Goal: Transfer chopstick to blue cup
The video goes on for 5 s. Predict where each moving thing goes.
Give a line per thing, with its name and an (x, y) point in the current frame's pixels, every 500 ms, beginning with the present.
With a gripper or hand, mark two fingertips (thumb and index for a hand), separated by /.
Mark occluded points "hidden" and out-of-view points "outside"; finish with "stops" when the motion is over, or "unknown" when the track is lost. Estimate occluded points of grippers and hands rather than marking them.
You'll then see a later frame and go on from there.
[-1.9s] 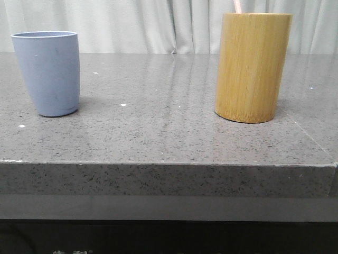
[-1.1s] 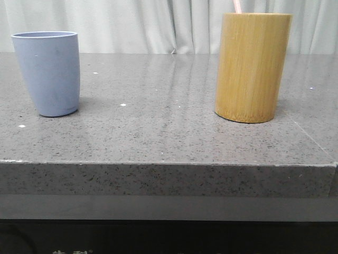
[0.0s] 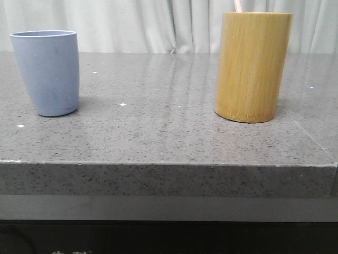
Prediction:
blue cup: (48, 73) (48, 73) (48, 73) (48, 73) (48, 73) (48, 73) (48, 73) (48, 71) (109, 31) (141, 58) (159, 74)
black gripper: outside outside outside outside outside (51, 56)/(98, 56) (44, 70)/(101, 71) (69, 66)/(81, 66) (133, 20)/(139, 19) (162, 45)/(169, 44) (180, 59)/(186, 59)

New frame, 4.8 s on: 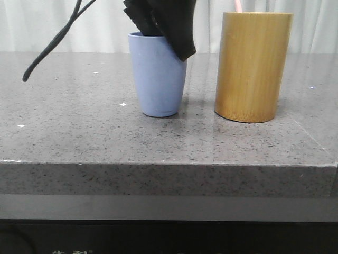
pink chopstick: (246, 45) (246, 45) (246, 45) (246, 45) (246, 45) (246, 45) (246, 45) (248, 39) (259, 11) hidden (153, 32)

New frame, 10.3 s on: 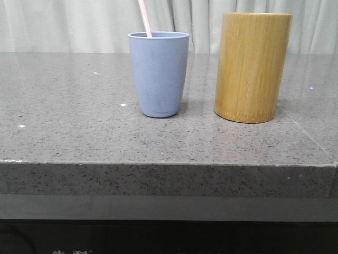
blue cup: (159, 74) (159, 74) (159, 74) (159, 74) (159, 74) (159, 74) (159, 74) (159, 74) (141, 69) (89, 62) (52, 65)
pink chopstick: (151, 41) (151, 41) (151, 41) (151, 41) (151, 41) (151, 41) (151, 41) (151, 41) (132, 38) (80, 34) (40, 37)
human hand: outside outside outside outside outside outside outside (213, 52)/(113, 19) (184, 54)/(102, 35) (122, 50)/(59, 42) (87, 50)/(18, 40)

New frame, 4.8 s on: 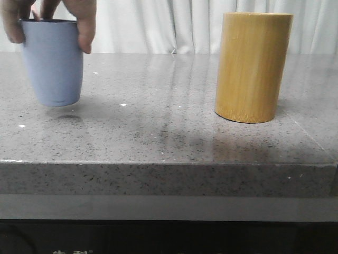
blue cup: (53, 62) (49, 70) (46, 74) stops
pink chopstick: (43, 34) (35, 42) (29, 47) (29, 47) (28, 47) (118, 35) (256, 32) (262, 46) stops
human hand: (87, 50)/(18, 40) outside outside outside outside (6, 7)/(1, 18) outside outside outside outside outside

